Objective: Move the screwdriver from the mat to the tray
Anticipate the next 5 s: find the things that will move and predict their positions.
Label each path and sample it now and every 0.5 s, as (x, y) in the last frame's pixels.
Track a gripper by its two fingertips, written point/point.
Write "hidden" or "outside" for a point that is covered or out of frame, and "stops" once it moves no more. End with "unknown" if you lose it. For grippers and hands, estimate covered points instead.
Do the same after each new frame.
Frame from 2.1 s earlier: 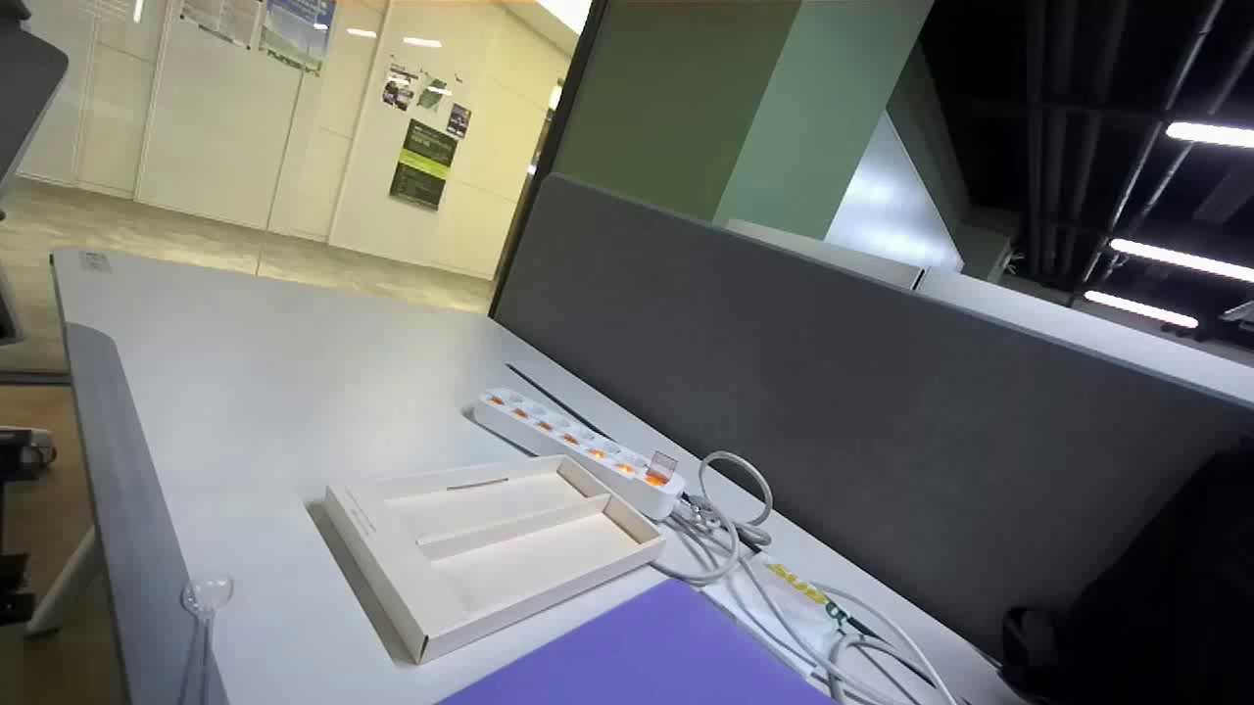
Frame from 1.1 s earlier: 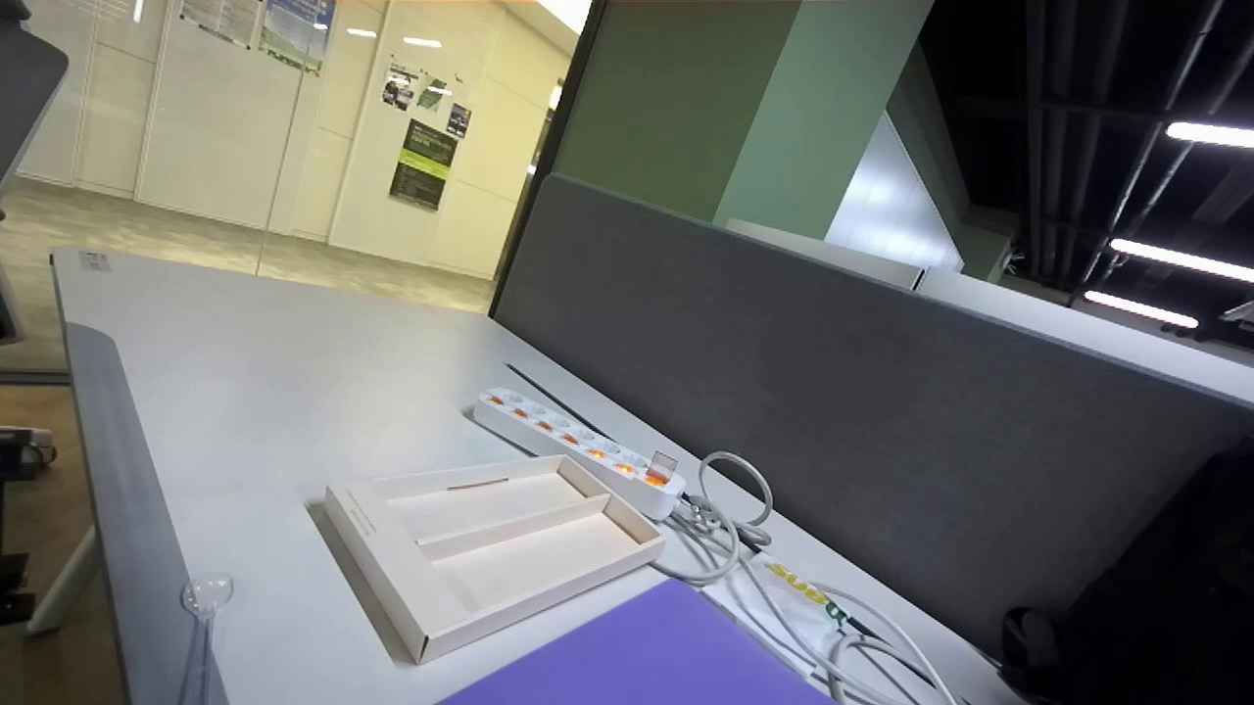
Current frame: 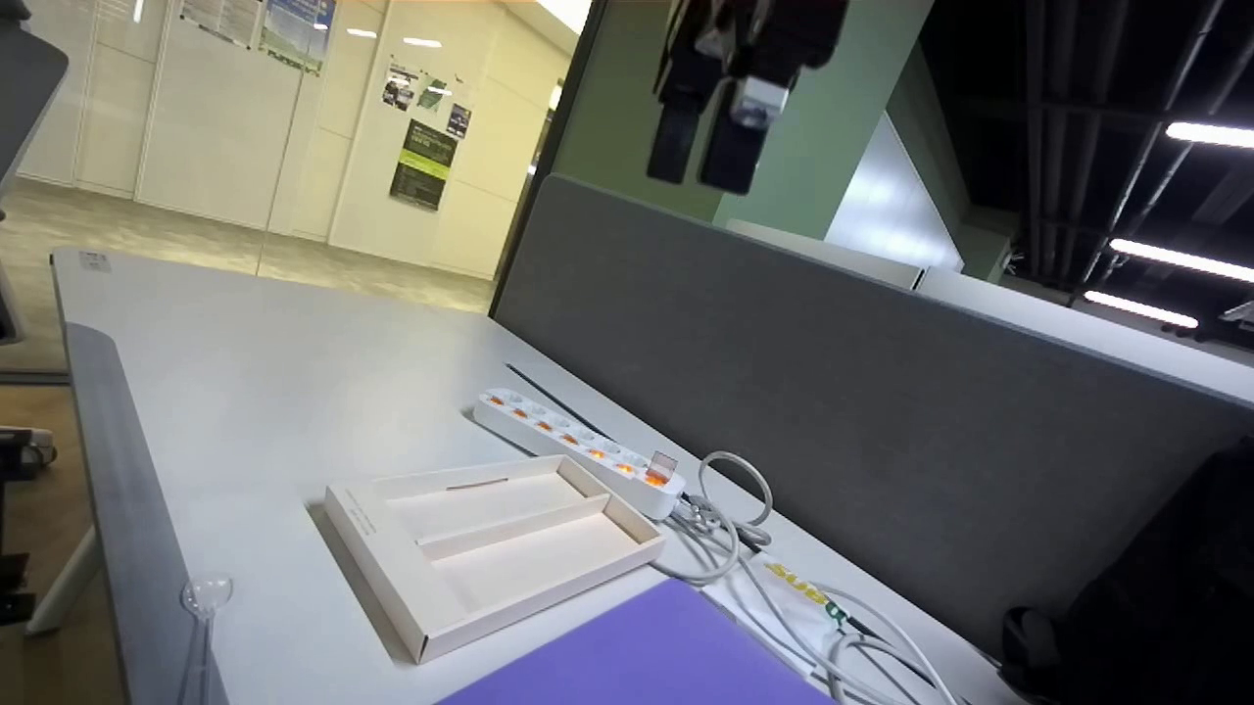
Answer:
clear screwdriver with red cap: hidden hidden hidden hidden hidden hidden hidden hidden hidden (651, 697) (636, 627)
gripper: (726, 184)/(668, 177) (732, 211)/(675, 199) (803, 399)/(731, 331) (821, 564)/(735, 463) (785, 657)/(711, 549) (786, 681)/(713, 569) outside/(690, 635) outside/(673, 668) outside/(654, 691) outside/(660, 701) (656, 650)/(647, 636)

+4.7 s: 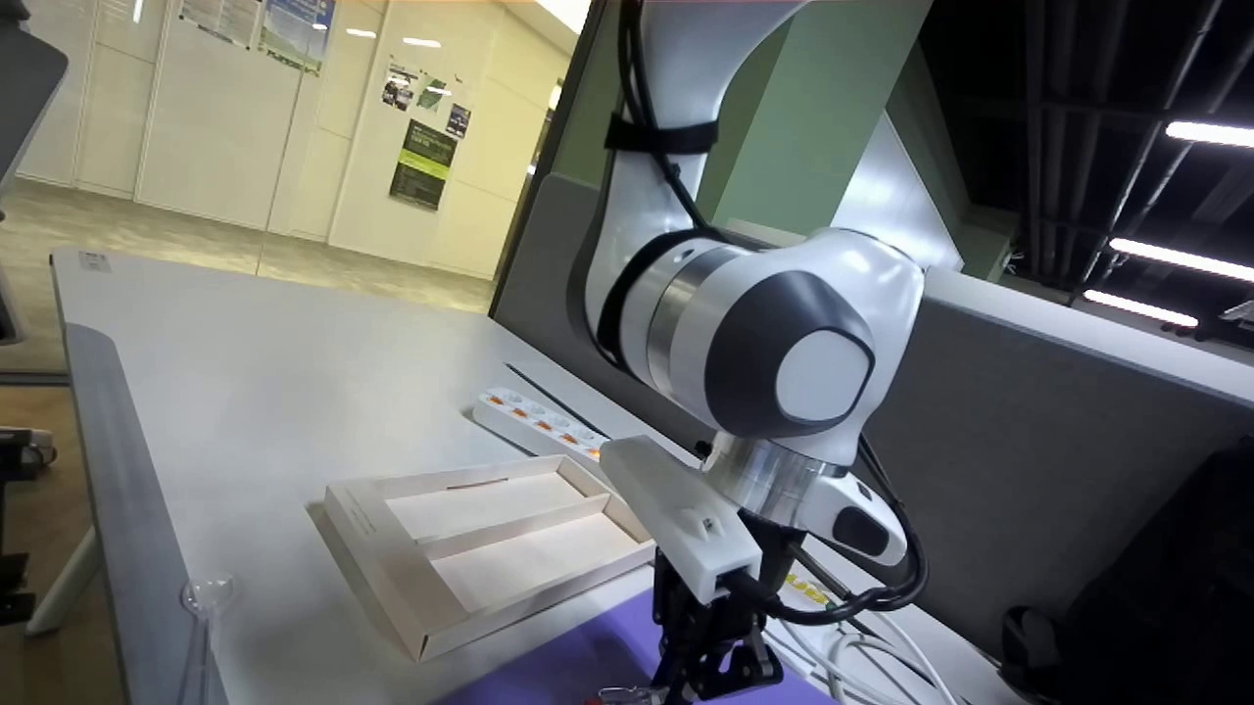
clear screwdriver with red cap: (651, 697) (628, 592) (603, 536) (592, 551) (599, 554) (602, 543) (579, 520) (582, 509) (584, 497) (567, 486) (550, 498)
beige cardboard tray: (490, 546) (490, 546) (490, 546) (490, 546) (494, 543) (493, 538) (468, 522) stops
gripper: outside/(664, 697) (643, 607)/(634, 594) (617, 540)/(608, 529) (607, 557)/(598, 546) (616, 565)/(611, 554) (622, 554)/(617, 543) (595, 528)/(591, 518) (589, 521)/(586, 511) (610, 505)/(607, 496) (581, 490)/(579, 481) (566, 508)/(563, 499)

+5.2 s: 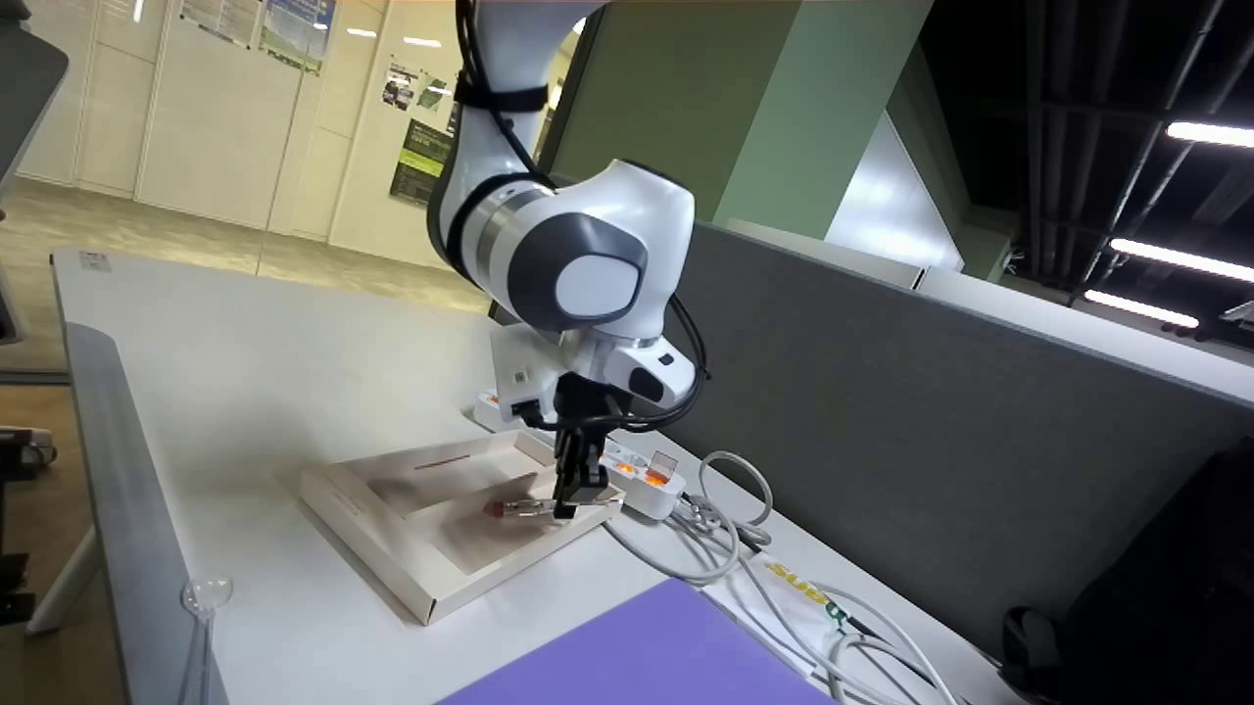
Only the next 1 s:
gripper: (564, 514)/(562, 504) (565, 522)/(557, 483) (603, 472)/(593, 420)

